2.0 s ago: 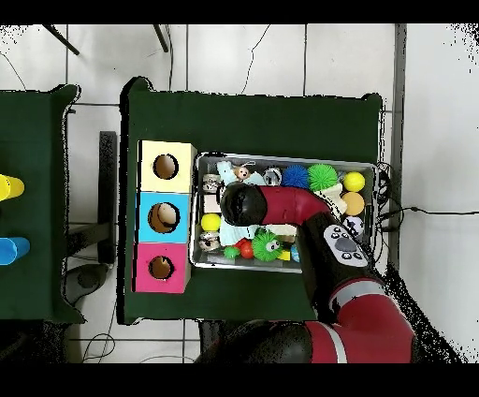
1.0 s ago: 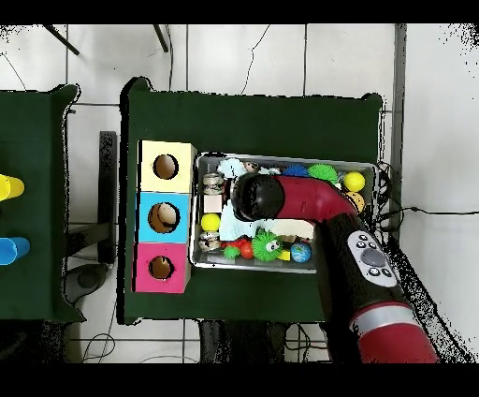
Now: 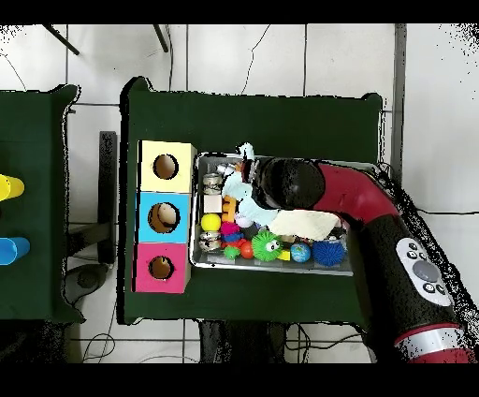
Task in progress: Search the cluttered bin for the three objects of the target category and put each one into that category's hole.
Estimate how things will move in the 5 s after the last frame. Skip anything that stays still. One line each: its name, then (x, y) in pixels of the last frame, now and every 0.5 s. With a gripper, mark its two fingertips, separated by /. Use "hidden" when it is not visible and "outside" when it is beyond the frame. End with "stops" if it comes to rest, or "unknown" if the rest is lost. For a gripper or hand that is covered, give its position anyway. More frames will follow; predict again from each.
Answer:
light blue cloth: (251, 194) (254, 194) (257, 193) (265, 190) (275, 186) (272, 187) (266, 189) (262, 193) (266, 200) (272, 201) (281, 206)
gripper: (259, 170)/(259, 170) (264, 172)/(264, 172) (268, 176)/(268, 176) (274, 174)/(274, 174) (291, 188)/(291, 188) (293, 190)/(293, 190) (287, 192)/(287, 192) (279, 197)/(279, 197) (279, 206)/(279, 206) (289, 208)/(289, 208) (293, 213)/(301, 215)

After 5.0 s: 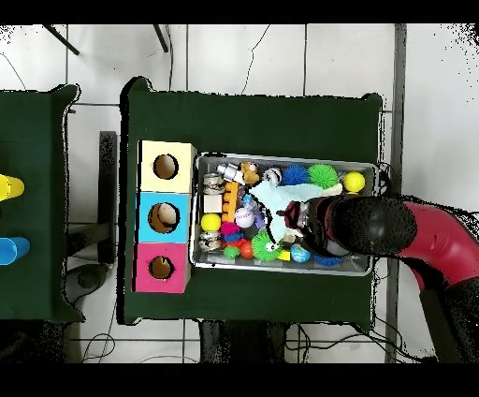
gripper: (294, 213)/(299, 214) (291, 213)/(307, 215) (279, 205)/(296, 207) (232, 206)/(249, 205) (206, 210)/(223, 208) (199, 217)/(217, 217) (212, 226)/(229, 227) (221, 213)/(238, 214) (226, 185)/(242, 187) (220, 152)/(236, 154) (215, 135)/(231, 137)

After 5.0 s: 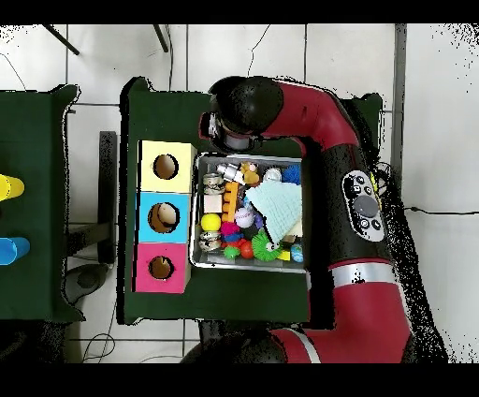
gripper: (216, 134)/(232, 136) (235, 126)/(250, 128) (257, 125)/(272, 127) (268, 130)/(283, 133) (263, 144)/(278, 147) (258, 152)/(273, 154) (257, 155)/(272, 157) (254, 165)/(269, 167) (253, 178)/(267, 178) (249, 179)/(264, 178) (239, 176)/(253, 175)

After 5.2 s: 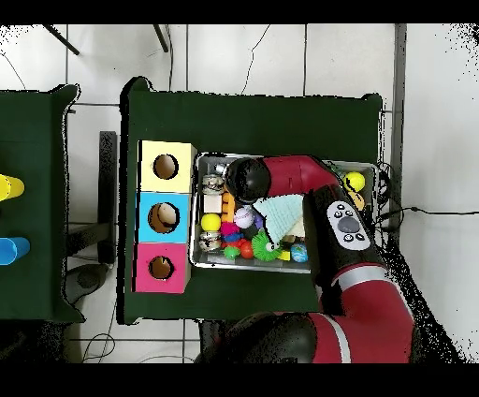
gripper: (239, 175)/(253, 174) (240, 174)/(254, 173) (243, 170)/(256, 169) (245, 168)/(253, 167) (247, 169)/(252, 168) (246, 170)/(250, 169) (243, 164)/(248, 164) (240, 163)/(245, 163) (217, 170)/(222, 169) (189, 173)/(195, 173) (177, 176)/(183, 176)

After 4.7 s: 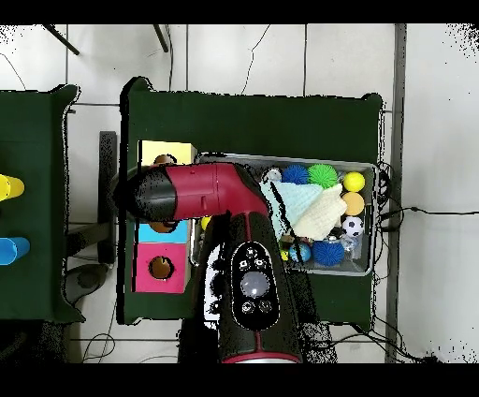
gripper: (182, 175)/(188, 174) (177, 178)/(183, 177) (184, 195)/(189, 195) (187, 225)/(192, 225) (166, 242)/(172, 242) (151, 251)/(156, 250) (156, 264)/(161, 264) (160, 273)/(165, 273) (154, 275)/(170, 273) stops

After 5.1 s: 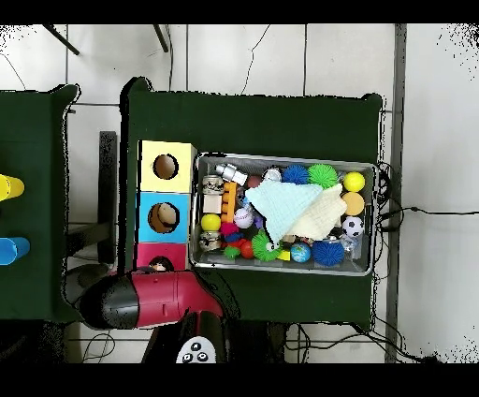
gripper: (154, 275)/(170, 273) (157, 273)/(173, 272) (164, 271)/(170, 270) (167, 269)/(167, 269) (168, 267)/(173, 267) (163, 267)/(179, 266) (162, 266)/(178, 266) (159, 264)/(176, 264) (169, 260)/(186, 260) (190, 243)/(206, 245) (205, 224)/(221, 226)

